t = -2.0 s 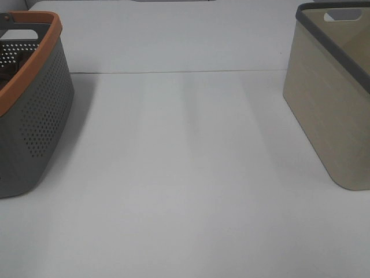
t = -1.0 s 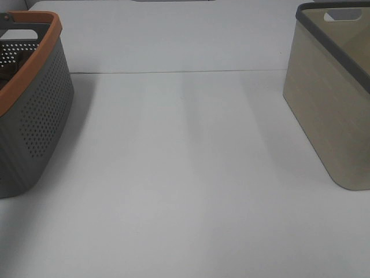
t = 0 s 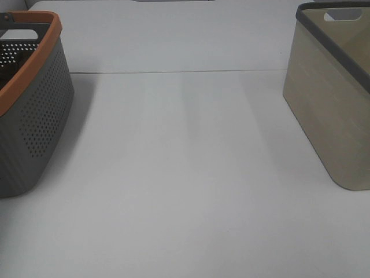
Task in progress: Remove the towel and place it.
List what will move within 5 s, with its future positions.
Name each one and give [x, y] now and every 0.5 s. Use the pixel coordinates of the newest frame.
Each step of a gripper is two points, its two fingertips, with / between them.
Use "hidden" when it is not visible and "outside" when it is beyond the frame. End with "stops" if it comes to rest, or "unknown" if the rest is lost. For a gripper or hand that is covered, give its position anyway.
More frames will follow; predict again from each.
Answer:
brown towel: [2, 86] [2, 86] [2, 84] [2, 81] [14, 51] [59, 13] [112, 12] [153, 13] [189, 27] [197, 38] [201, 49]
right gripper: outside outside outside outside outside outside outside outside [353, 109]/[353, 101] [299, 85]/[307, 68] [235, 57]/[253, 30]

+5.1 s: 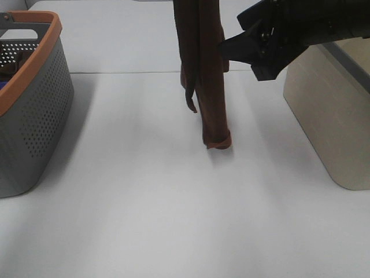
brown towel: [202, 52] [199, 57] [198, 61] [207, 60] [196, 57] [202, 54] [207, 52] [209, 54] [210, 55] [204, 58] [199, 61]
right gripper: [219, 49]/[238, 20] [237, 49]/[242, 25] [250, 48]/[244, 35] [230, 41]/[238, 50] [221, 32]/[225, 33] [242, 33]/[238, 25] [251, 34]/[245, 20] [228, 36]/[238, 23] [210, 37]/[232, 26] [221, 28]/[235, 21] [233, 20]/[238, 17]

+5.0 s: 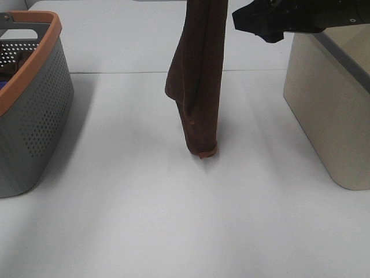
brown towel: [199, 61] [208, 62] [218, 63] [225, 65] [228, 68] [220, 61] [199, 49] [174, 40] [176, 26] [169, 51] [167, 77]
right gripper: [233, 20]/[238, 17] [235, 27]/[243, 20] [237, 34]/[248, 23] [238, 38]/[250, 26] [240, 37]/[248, 31] [244, 32]/[247, 28] [242, 8]/[244, 5] outside outside outside [223, 83]/[221, 78]

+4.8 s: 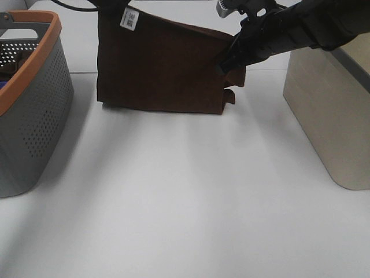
brown towel: [165, 67] [171, 94] [176, 120] [194, 139] [201, 152] [202, 156] stops
left gripper: [110, 14]/[114, 14] [119, 68]/[124, 67] [129, 122]/[134, 121] [133, 152]/[138, 151] [124, 163]/[141, 170] [104, 131]/[140, 149] outside outside outside outside outside
right gripper: [220, 70]/[218, 65] [227, 102]/[224, 98] [234, 134]/[231, 130] [254, 161]/[251, 157] [265, 186]/[268, 180] [276, 189]/[299, 178] [315, 147]/[331, 137] outside outside outside outside

